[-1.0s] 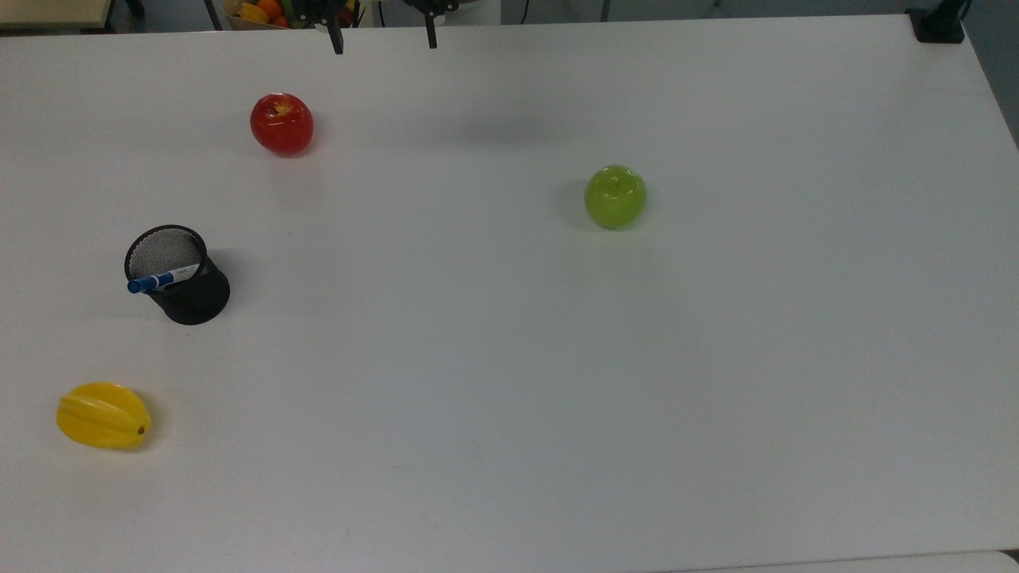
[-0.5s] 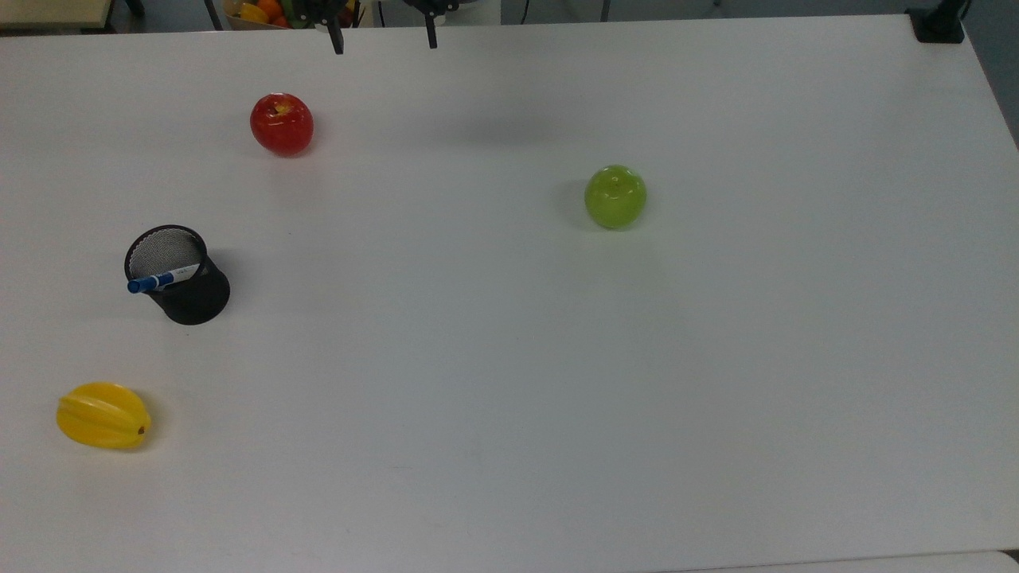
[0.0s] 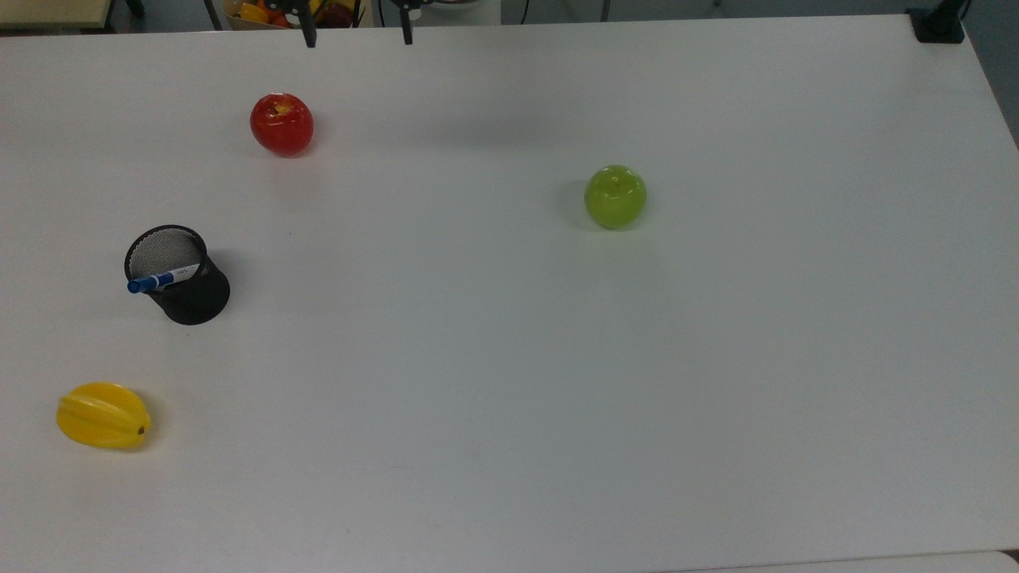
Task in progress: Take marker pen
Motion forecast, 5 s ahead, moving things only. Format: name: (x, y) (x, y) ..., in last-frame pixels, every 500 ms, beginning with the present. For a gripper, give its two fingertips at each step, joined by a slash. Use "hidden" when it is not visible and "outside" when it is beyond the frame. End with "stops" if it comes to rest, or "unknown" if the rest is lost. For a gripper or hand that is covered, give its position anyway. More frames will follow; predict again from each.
blue and white marker pen: (170, 277) (170, 277) (170, 277) (170, 277) (170, 277) (167, 276) (140, 268) (113, 206) (207, 142) (331, 137) (405, 177)
gripper: (313, 45)/(401, 43) (172, 85)/(263, 98) (109, 175)/(194, 196) (90, 241)/(168, 265) (108, 280)/(162, 297) (122, 295)/(139, 300) (104, 291)/(119, 296) (22, 206)/(40, 212) (158, 150)/(176, 154) (329, 162)/(345, 163) (406, 216)/(420, 215)

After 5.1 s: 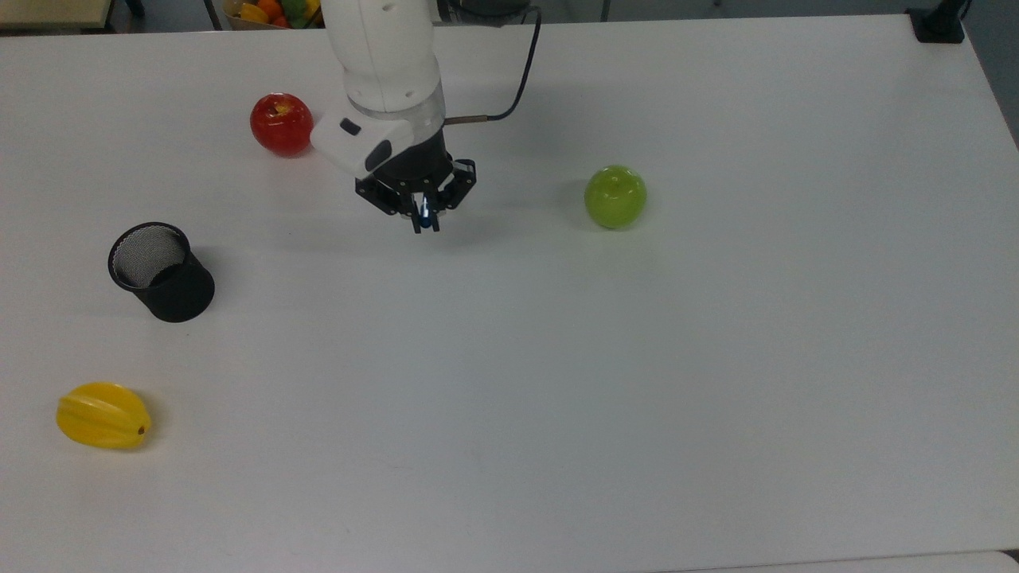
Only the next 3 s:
blue and white marker pen: (420, 189) (482, 202) (500, 214) stops
gripper: (420, 231)/(434, 230) (483, 247)/(496, 245) (493, 260)/(519, 257) (467, 255)/(537, 246) (430, 155)/(510, 149) (393, 49)/(476, 49) (372, 28)/(459, 25)

